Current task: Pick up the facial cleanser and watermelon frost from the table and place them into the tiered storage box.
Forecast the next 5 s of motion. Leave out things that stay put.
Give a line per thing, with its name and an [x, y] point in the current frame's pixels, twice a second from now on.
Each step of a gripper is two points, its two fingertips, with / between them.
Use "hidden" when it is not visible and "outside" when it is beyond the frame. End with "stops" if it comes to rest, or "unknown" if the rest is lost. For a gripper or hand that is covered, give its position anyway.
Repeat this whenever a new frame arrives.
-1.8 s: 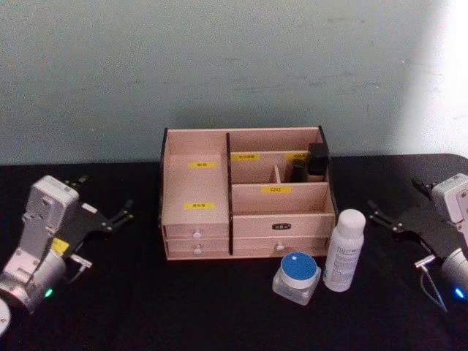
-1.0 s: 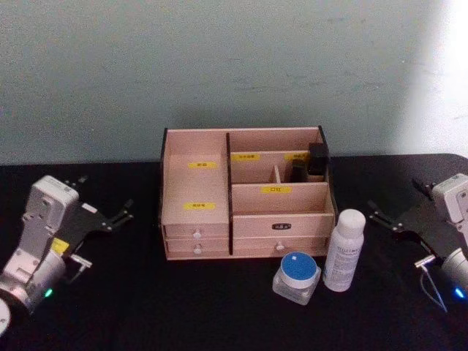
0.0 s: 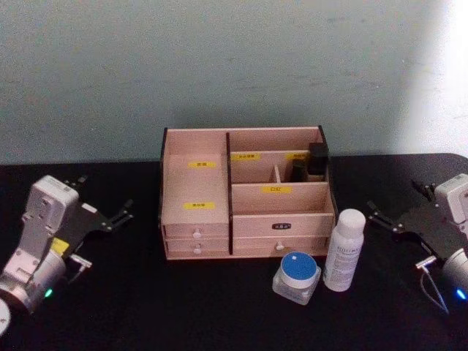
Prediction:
white cylindrical bottle: [344, 251] [344, 251] [344, 251] [344, 251] [344, 251] [344, 251] [344, 251] [343, 251] [342, 252] [346, 233] [351, 209]
robot's right gripper: [372, 202]/[415, 179] [377, 217]/[420, 194] [380, 246]/[420, 220] [358, 264]/[393, 235] [336, 259]/[370, 232] [328, 253]/[362, 228] [327, 251]/[360, 226] [329, 248]/[356, 227] [333, 245]/[353, 230] [342, 238]/[362, 223] [341, 200]/[362, 185]

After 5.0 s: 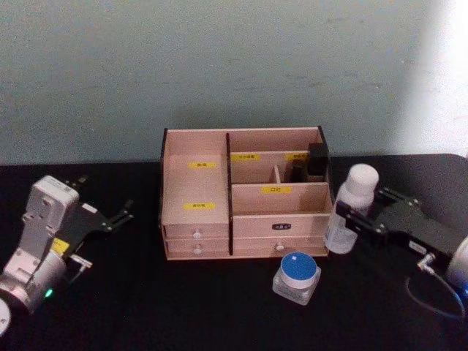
white cylindrical bottle: [351, 209] [327, 167] [295, 144] [285, 141] [276, 138] [266, 135] [265, 143] [264, 150] [263, 158] [264, 162] [264, 163]
robot's right gripper: [341, 200]/[362, 185] [318, 158]/[339, 144] [285, 136]/[305, 122] [270, 130]/[289, 117] [261, 127]/[280, 115] [257, 127]/[276, 114] [256, 132]/[275, 120] [254, 140]/[273, 128] [253, 152]/[271, 140] [254, 155]/[272, 143] [254, 157]/[272, 145]

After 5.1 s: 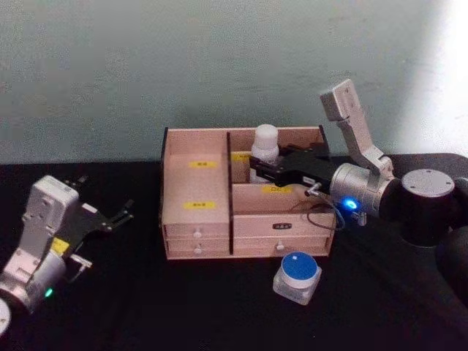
robot's right gripper: [254, 157]/[272, 145] [251, 160]/[275, 144] [249, 162]/[279, 142] [252, 149]/[283, 128] [270, 158]/[302, 133] [291, 226]/[321, 196] [292, 264]/[321, 233] [289, 273]/[317, 242] [283, 275]/[310, 244] [282, 278]/[309, 247] [282, 280]/[309, 249]

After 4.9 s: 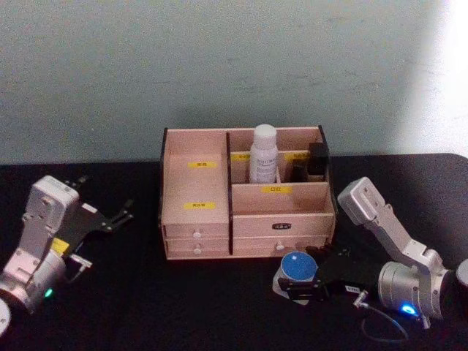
clear jar with blue lid: [297, 279] [297, 279] [296, 279] [288, 256] [277, 226] [267, 196] [234, 168] [207, 158] [197, 164] [196, 169] [196, 172]
robot's right gripper: [282, 280]/[309, 249] [282, 280]/[309, 249] [285, 275]/[304, 252] [285, 274]/[304, 252] [280, 247]/[300, 224] [263, 192]/[284, 170] [224, 161]/[245, 140] [194, 150]/[215, 130] [184, 157]/[205, 139] [184, 170]/[204, 152] [185, 171]/[206, 153]

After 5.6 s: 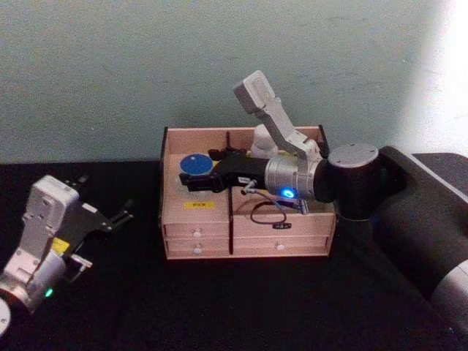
robot's right gripper: [183, 175]/[210, 152] [183, 175]/[211, 151] [189, 146]/[220, 122] [266, 124]/[303, 105] [337, 129]/[379, 117] [355, 156]/[398, 149] [351, 169]/[393, 161] stops

